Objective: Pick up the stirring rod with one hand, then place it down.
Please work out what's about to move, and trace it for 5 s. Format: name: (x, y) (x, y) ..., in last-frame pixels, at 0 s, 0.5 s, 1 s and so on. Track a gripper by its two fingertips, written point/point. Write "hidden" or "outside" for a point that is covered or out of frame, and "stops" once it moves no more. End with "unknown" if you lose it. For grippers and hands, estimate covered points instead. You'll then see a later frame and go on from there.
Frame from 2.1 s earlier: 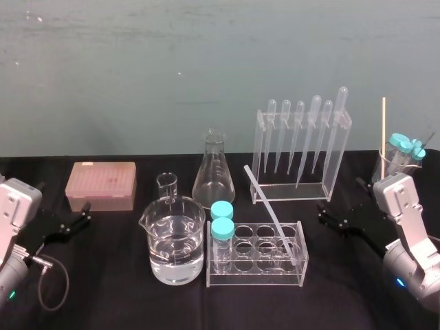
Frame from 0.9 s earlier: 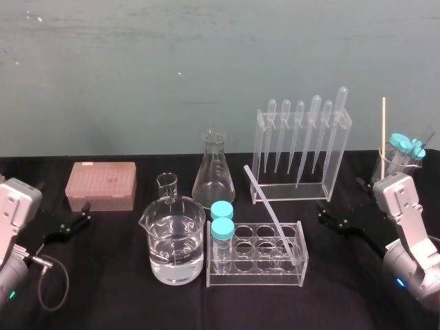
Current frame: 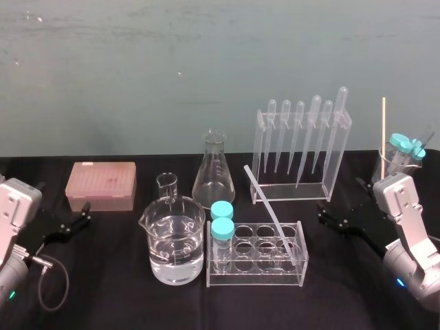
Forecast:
translucent white stirring rod: (272, 214) (272, 214) (272, 214) (272, 214) (272, 214) (272, 214) (272, 214) (272, 214) (273, 214) (275, 211) (282, 181)
robot's right gripper: (319, 202)/(356, 182) (319, 202)/(356, 182) (333, 171)/(374, 153) (290, 139)/(333, 110) (245, 164)/(278, 137) (232, 193)/(261, 167) (236, 194)/(265, 170) (237, 191)/(262, 171) (245, 185)/(255, 177) (250, 183)/(253, 181) (259, 139)/(262, 137)

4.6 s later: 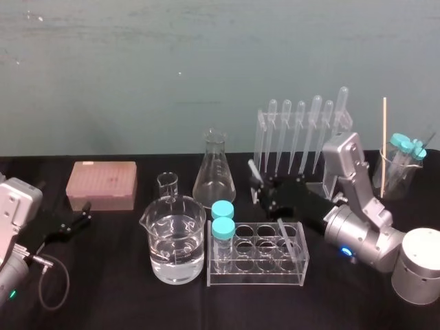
translucent white stirring rod: (275, 210) (284, 174) (294, 147) (303, 152) (302, 151) stops
robot's right gripper: (252, 181)/(254, 178) (262, 126)/(265, 124) (286, 115)/(289, 112) (292, 119)/(296, 116) stops

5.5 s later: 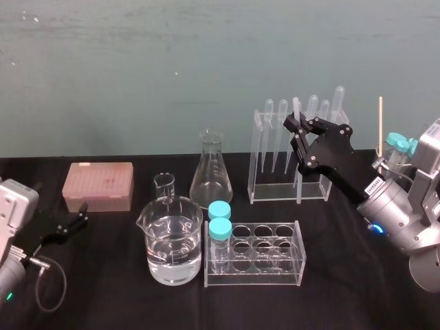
translucent white stirring rod: (298, 151) (295, 159) (292, 168) (289, 177) (276, 192) (273, 203) (273, 203) (272, 212) stops
robot's right gripper: (291, 118)/(294, 116) (293, 117)/(296, 114) (290, 121)/(293, 118) (275, 145)/(278, 142) (260, 163)/(263, 160) (256, 174)/(258, 171) (256, 173)/(258, 171) (248, 178)/(261, 163) (245, 178)/(269, 151) (297, 136)/(332, 114) (311, 184)/(345, 165)

